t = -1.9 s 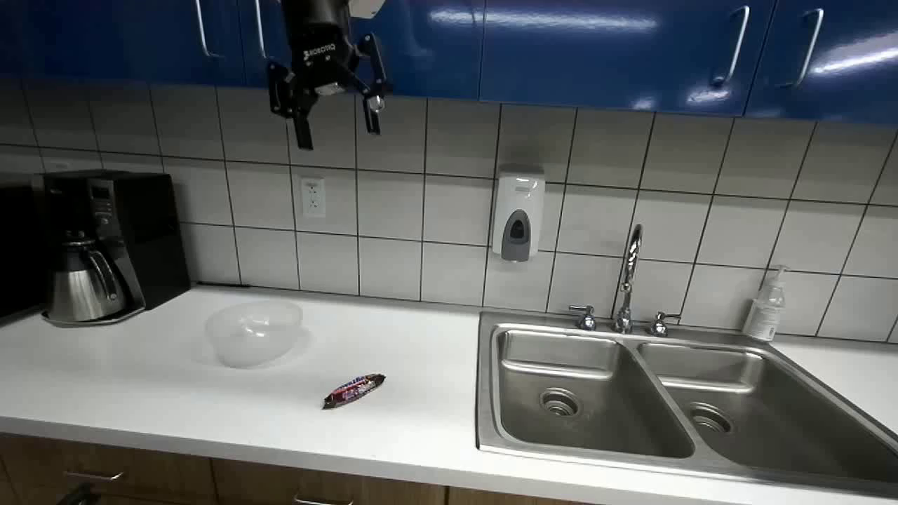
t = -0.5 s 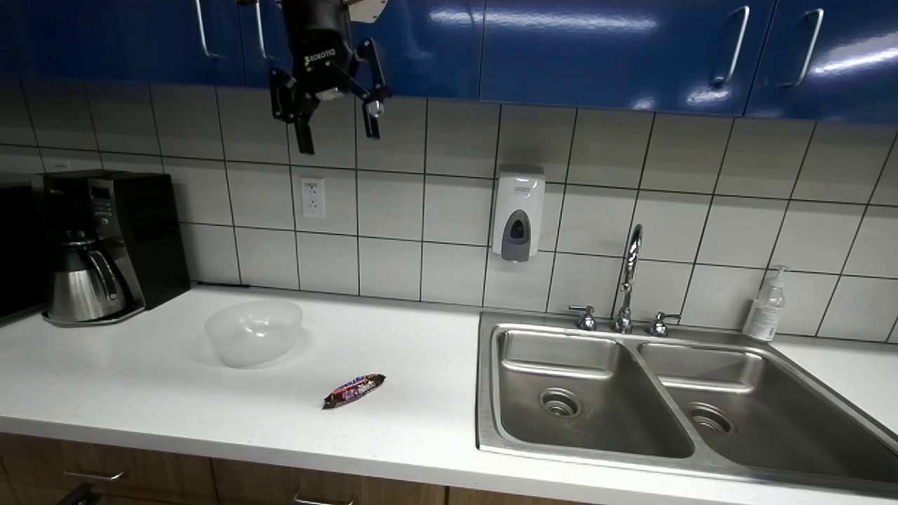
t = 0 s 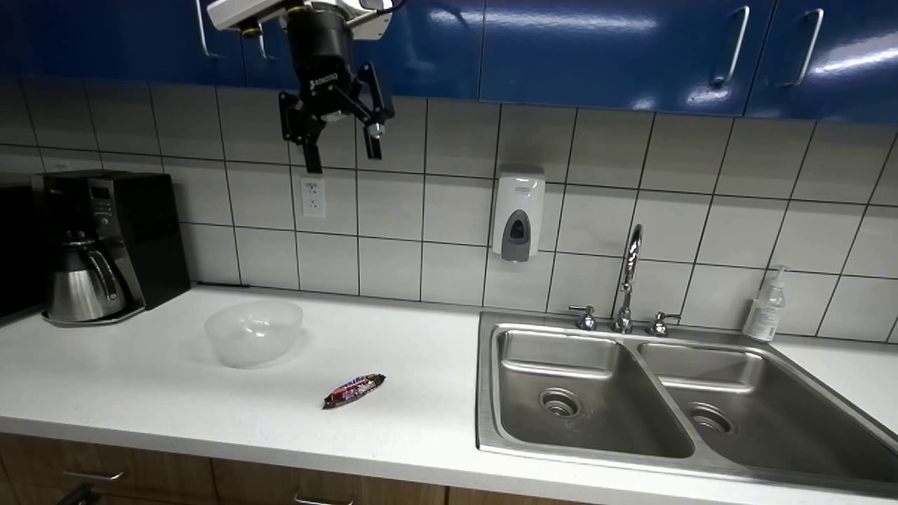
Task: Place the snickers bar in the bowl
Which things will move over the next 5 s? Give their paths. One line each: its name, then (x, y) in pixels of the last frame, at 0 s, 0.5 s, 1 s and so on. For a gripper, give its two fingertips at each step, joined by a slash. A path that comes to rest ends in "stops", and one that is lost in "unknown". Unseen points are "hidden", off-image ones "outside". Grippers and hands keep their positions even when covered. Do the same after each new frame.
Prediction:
gripper: (377, 159)/(319, 173) (381, 185)/(327, 196) (381, 213)/(329, 222) (386, 239)/(336, 246) (388, 260)/(342, 265) (386, 281)/(344, 283) (385, 300)/(347, 300) (382, 311)/(347, 309) (383, 323)/(349, 321) (380, 333)/(347, 329) (376, 340)/(346, 334)

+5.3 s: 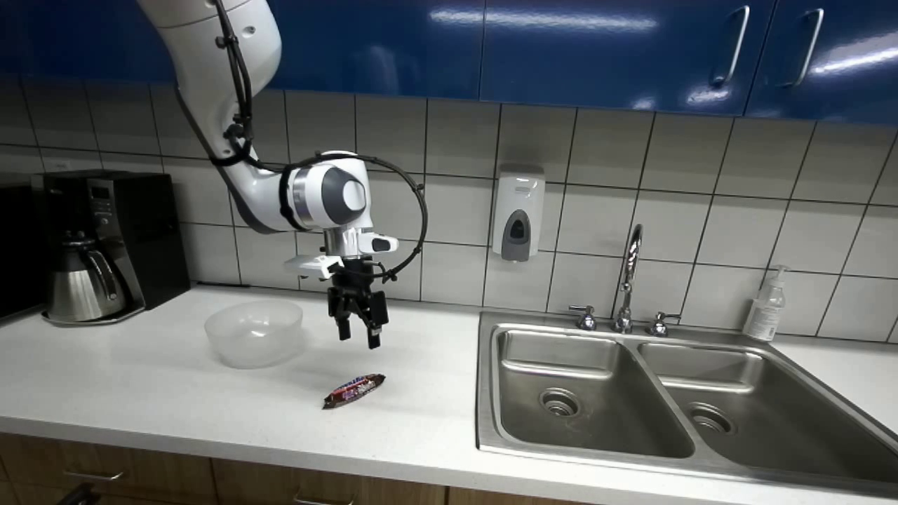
gripper: (375, 347)/(346, 340) (375, 356)/(346, 349) (373, 362)/(344, 356) (371, 363)/(341, 357) (370, 372)/(339, 366) (371, 373)/(342, 367) (373, 380)/(345, 373) (368, 385)/(352, 380) (367, 382)/(361, 380) (369, 379)/(363, 377) (367, 368)/(361, 366)

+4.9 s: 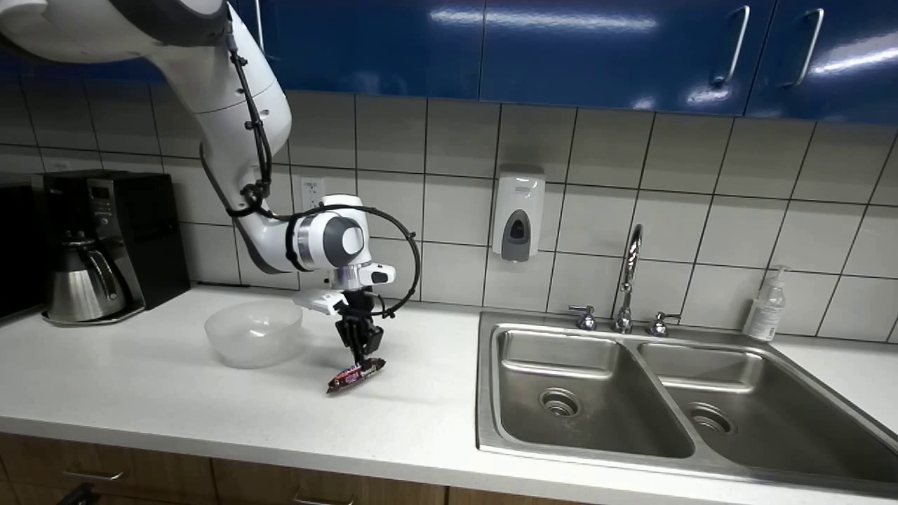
snickers bar: (356, 375) (355, 364) (349, 348) (336, 334) (325, 323) (309, 313) (299, 308) (291, 304) (284, 302) (276, 304) (271, 311)
gripper: (367, 369)/(362, 368) (366, 359)/(360, 358) (359, 341)/(353, 340) (346, 325)/(340, 325) (335, 312)/(329, 313) (317, 304)/(311, 306) (307, 297)/(301, 299) (298, 293)/(292, 295) (291, 291)/(284, 294) (281, 293)/(275, 295) (276, 299)/(269, 301)

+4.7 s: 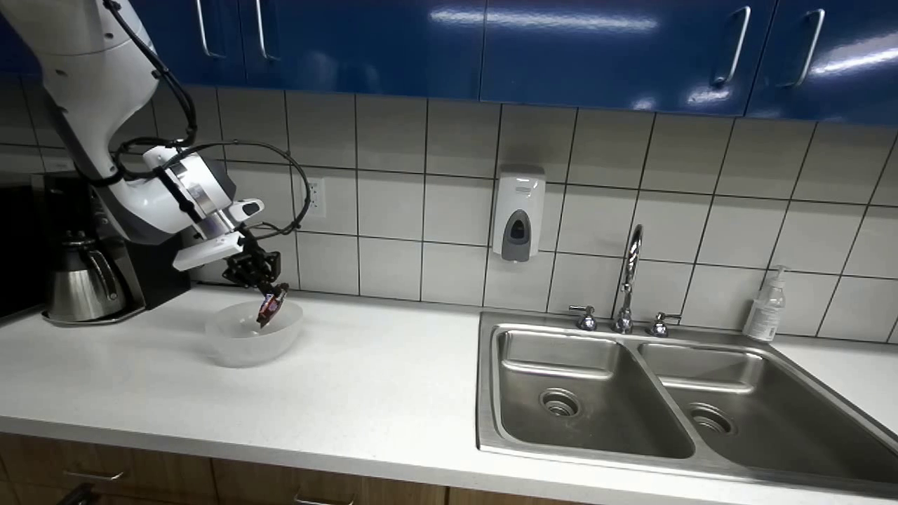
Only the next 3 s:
snickers bar: (272, 304) (270, 316) (255, 340) stops
gripper: (278, 294)/(271, 297) (276, 305)/(269, 308) (278, 316)/(263, 321) (288, 308)/(254, 319) (287, 309)/(250, 321) (282, 303)/(242, 318) (282, 304)/(238, 322)

